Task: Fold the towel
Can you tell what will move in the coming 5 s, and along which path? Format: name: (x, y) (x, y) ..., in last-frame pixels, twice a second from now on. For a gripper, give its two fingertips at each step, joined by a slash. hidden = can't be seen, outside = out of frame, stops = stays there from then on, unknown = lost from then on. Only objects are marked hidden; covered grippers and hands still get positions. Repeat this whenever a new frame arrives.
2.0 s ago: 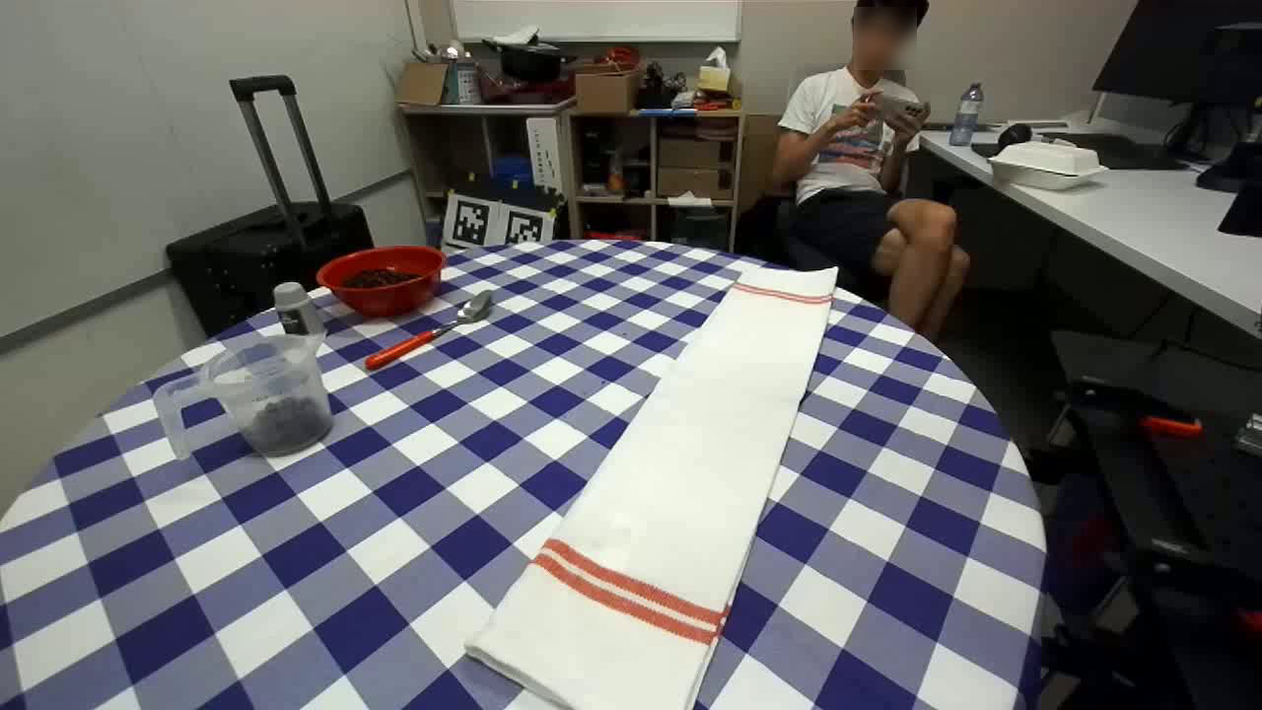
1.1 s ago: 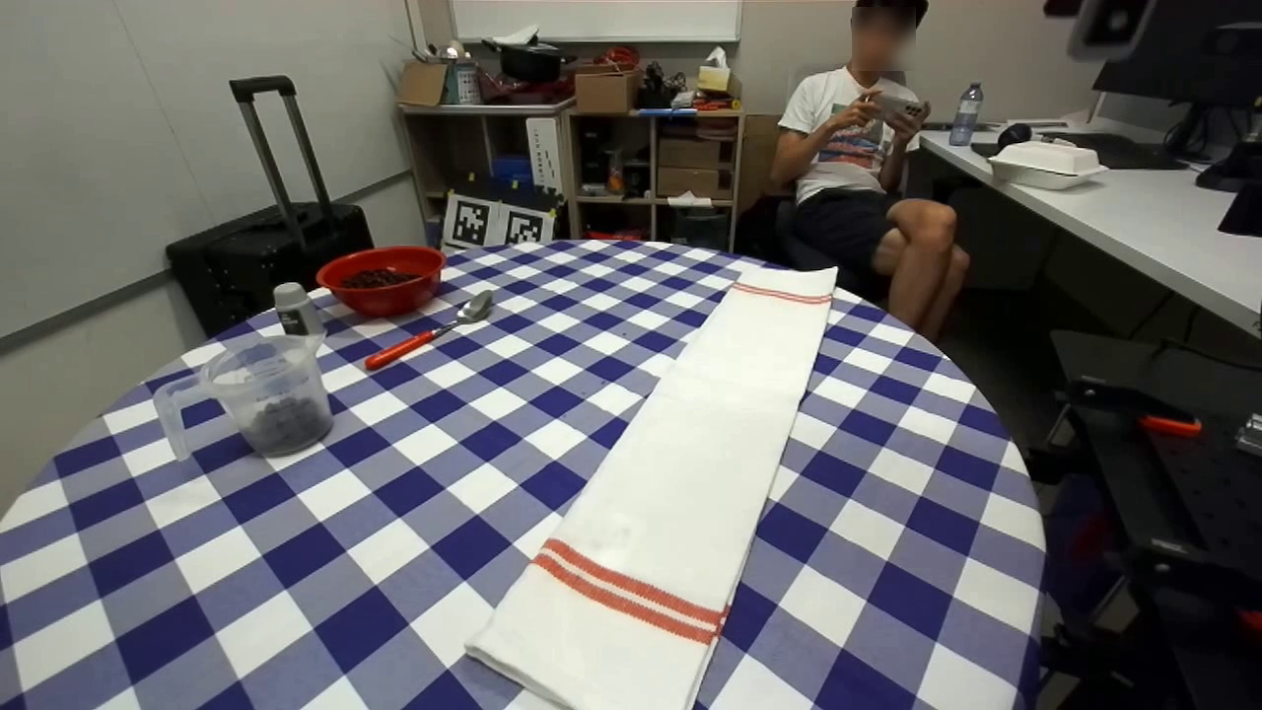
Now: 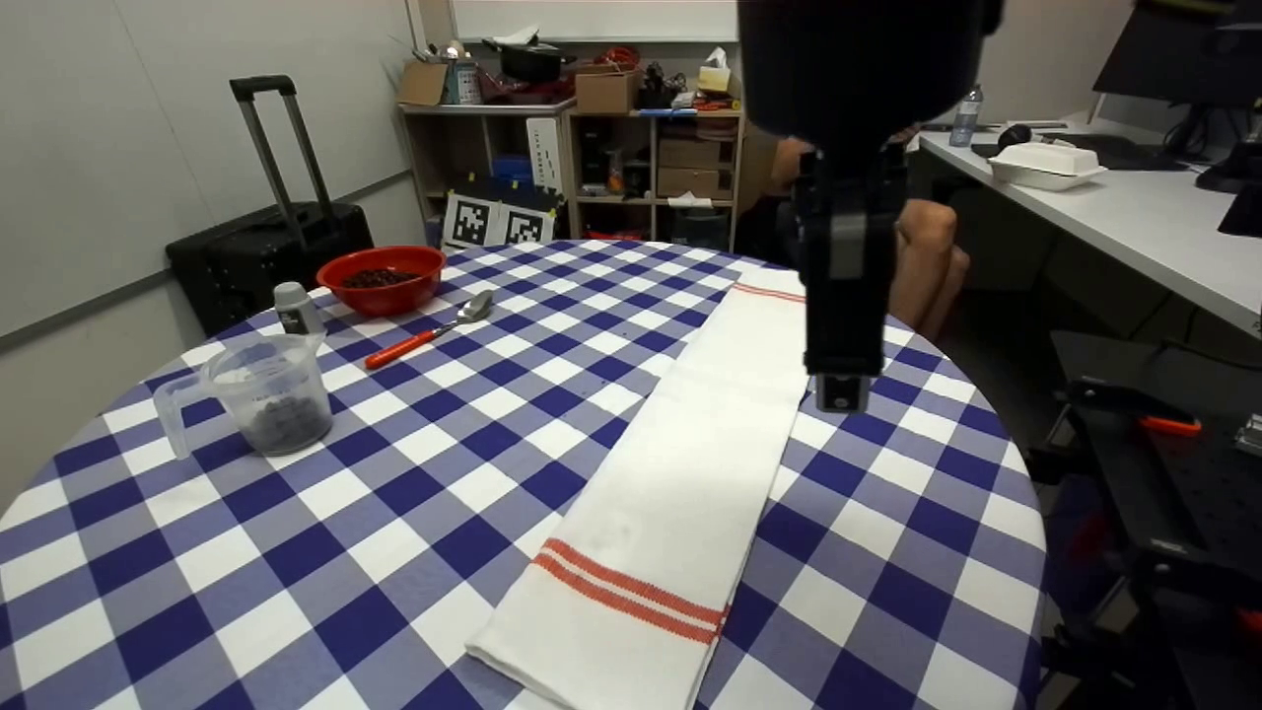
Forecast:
white towel with red stripes: (682, 469) (682, 469) (682, 469) (682, 469) (682, 469) (677, 469) (651, 469) (625, 469) (611, 431) (613, 318) (605, 229)
gripper: (840, 288)/(836, 401) (740, 362)/(703, 485) (645, 435)/(579, 566) (606, 501)/(543, 631) (569, 548)/(497, 683) (546, 569)/(494, 661) (525, 613)/(513, 635) (441, 589)/(425, 617) (370, 361)/(350, 386) (384, 180)/(374, 206) outside

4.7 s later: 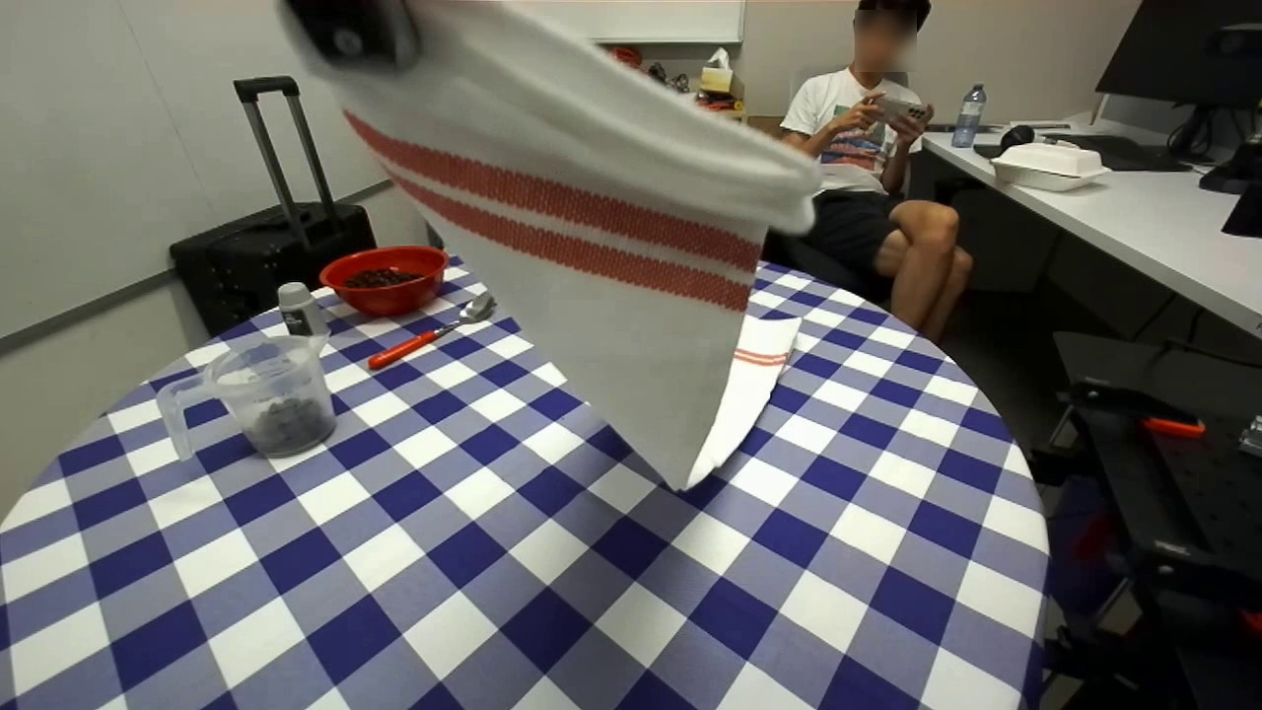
white towel with red stripes: (613, 254) (598, 206) (639, 207) (685, 210) (717, 214) (714, 218) (703, 224) (690, 254) (696, 318) (697, 357) (691, 361)
gripper: (373, 38)/(366, 63) outside outside outside outside outside outside (608, 19)/(617, 37) (647, 184)/(655, 199) (657, 277)/(665, 293) (633, 260)/(640, 276)

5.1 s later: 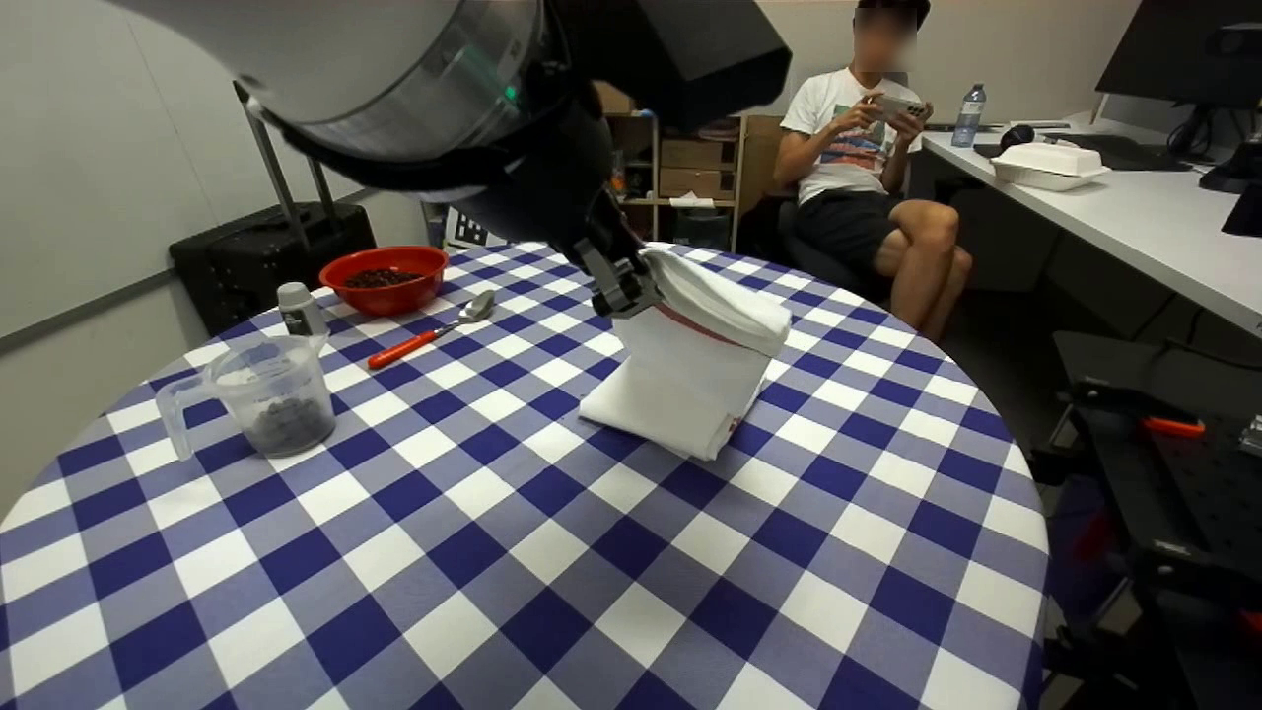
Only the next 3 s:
white towel with red stripes: (690, 359) (681, 366) (682, 367) (683, 367) (684, 368) (680, 381) (678, 391)
gripper: (630, 257)/(637, 273) (611, 268)/(617, 283) (608, 265)/(612, 279) (619, 250)/(623, 263) (662, 267)/(665, 279) (655, 278)/(661, 299) (665, 289)/(689, 356)

